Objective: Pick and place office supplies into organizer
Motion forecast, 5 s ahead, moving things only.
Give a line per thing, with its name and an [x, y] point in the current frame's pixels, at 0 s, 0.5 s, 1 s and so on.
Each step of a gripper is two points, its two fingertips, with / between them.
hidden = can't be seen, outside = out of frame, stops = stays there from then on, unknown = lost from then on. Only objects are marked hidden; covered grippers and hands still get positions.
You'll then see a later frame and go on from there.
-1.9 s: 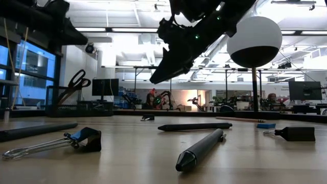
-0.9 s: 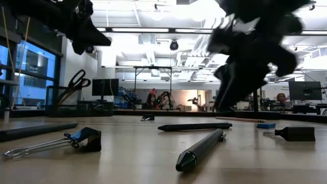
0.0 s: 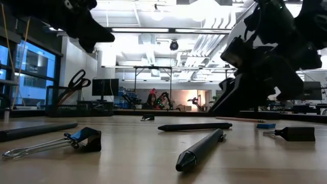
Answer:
black pen: [195, 127] [198, 126] [200, 125] [202, 104] [173, 54] [158, 45] [156, 49] [154, 49] [153, 48] [153, 48] [156, 41]
robot's left gripper: [114, 39]/[114, 39] [116, 32]/[116, 32] [116, 32]/[116, 31] [112, 29]/[111, 29] [141, 47]/[138, 46] [148, 42]/[144, 39] [150, 49]/[148, 48] [150, 52]/[148, 51] stops
robot's right gripper: [212, 116]/[208, 116] [212, 131]/[210, 131] [211, 129]/[210, 129] [210, 104]/[210, 104] [179, 48]/[179, 49] [166, 43]/[166, 44] [164, 45]/[164, 46] [162, 42]/[162, 43] [161, 43]/[161, 44] [161, 44]/[162, 45] [166, 34]/[168, 39]

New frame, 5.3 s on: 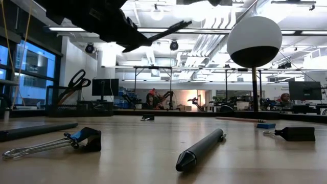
black pen: [157, 36] [132, 13] [96, 24] [82, 41] [78, 56] [75, 71] [72, 80] [69, 89] [68, 92] stops
robot's left gripper: [149, 42]/[149, 42] [128, 16]/[128, 15] [92, 28]/[92, 28] [81, 42]/[81, 42] [75, 63]/[75, 63] [74, 74]/[75, 74] [74, 76]/[76, 76] [76, 76]/[77, 76] [83, 65]/[83, 65] [88, 54]/[90, 52] [101, 37]/[101, 34]
robot's right gripper: outside/[183, 3] outside/[190, 3] [187, 6]/[187, 10] [187, 7]/[188, 10] [188, 7]/[188, 11] [188, 7]/[188, 11] [188, 7]/[188, 11] [188, 6]/[188, 11] [187, 5]/[187, 9] [186, 4]/[187, 9] [176, 30]/[177, 32]

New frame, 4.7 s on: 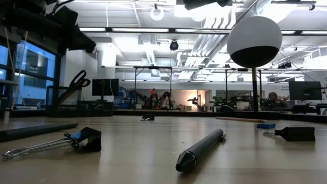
blue eraser: [266, 126] [266, 126] [266, 126] [266, 126] [266, 126] [266, 126] [266, 126] [267, 125] [274, 127] [274, 127] [272, 125]
robot's left gripper: [95, 48]/[96, 46] [103, 36]/[103, 33] [105, 36]/[103, 33] [104, 35]/[102, 31] [103, 39]/[102, 36] [102, 42]/[100, 38] [102, 44]/[100, 40] [102, 45]/[100, 41] [101, 46]/[100, 42] [101, 47]/[99, 43] [101, 49]/[99, 45]
robot's right gripper: [184, 6]/[184, 10] [168, 47]/[170, 48] [181, 81]/[182, 81] [252, 94]/[247, 93] [265, 93]/[251, 91] [279, 119]/[261, 113] [280, 130]/[264, 125] [281, 130]/[269, 126] [281, 124]/[275, 123] [282, 124]/[274, 122] [283, 131]/[271, 128]

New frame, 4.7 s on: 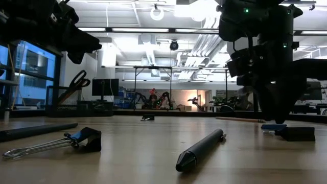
blue eraser: [274, 127] [271, 124] [267, 120] [253, 110] [193, 69] [140, 35] [123, 25] stops
robot's left gripper: [101, 47]/[99, 43] [101, 48]/[99, 44] [101, 48]/[99, 45] [101, 49]/[99, 45] [101, 47]/[99, 43] [100, 41]/[97, 37] [109, 36]/[105, 32] [117, 28]/[114, 24] [119, 26]/[117, 22] [120, 29]/[118, 25] [122, 27]/[120, 23]
robot's right gripper: [280, 124]/[269, 121] [282, 132]/[272, 128] [275, 129]/[271, 127] [256, 110]/[256, 110] [175, 63]/[175, 63] [135, 19]/[135, 19] [124, 20]/[125, 20] [124, 17]/[124, 17] stops

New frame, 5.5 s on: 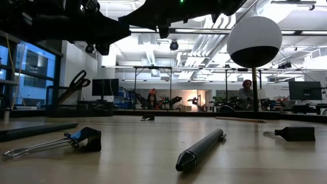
blue eraser: [124, 26] [124, 27] [120, 39] [100, 56] [81, 61] [70, 76] [72, 93] [78, 105] [85, 117] stops
robot's left gripper: [131, 32]/[129, 28] [130, 35]/[130, 35] [127, 47]/[127, 46] [103, 67]/[103, 67] [76, 63]/[76, 63] [63, 86]/[63, 87] [59, 90]/[61, 92] [57, 89]/[63, 93] [92, 88]/[90, 90] [89, 99]/[81, 105] [93, 108]/[81, 112]
robot's right gripper: [124, 20]/[124, 20] [124, 20]/[124, 20] [127, 33]/[128, 34] [141, 60]/[142, 62] [146, 54]/[145, 56] [151, 55]/[149, 56] [153, 56]/[151, 57] [156, 56]/[153, 58] [162, 60]/[159, 62] [168, 60]/[164, 62] [184, 60]/[178, 62]

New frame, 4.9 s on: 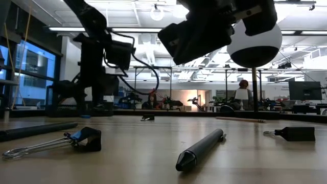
blue eraser: [85, 117] [85, 117] [86, 117] [87, 114] [94, 117] [94, 117] [94, 117] [94, 117] [94, 117] [92, 115] [87, 110]
robot's left gripper: [94, 106]/[82, 110] [87, 114]/[75, 116] [87, 116]/[82, 117] [83, 102]/[80, 103] [71, 92]/[69, 92] [101, 101]/[91, 103] [101, 111]/[91, 112] [98, 113]/[90, 114] [94, 117]/[86, 118] [91, 118]/[89, 119] [79, 103]/[76, 103]
robot's right gripper: [181, 60]/[176, 62] [187, 63]/[181, 63] [182, 58]/[176, 59] [183, 59]/[178, 61] [189, 54]/[183, 55] [191, 53]/[184, 54] [197, 49]/[190, 51] [204, 44]/[197, 46] stops

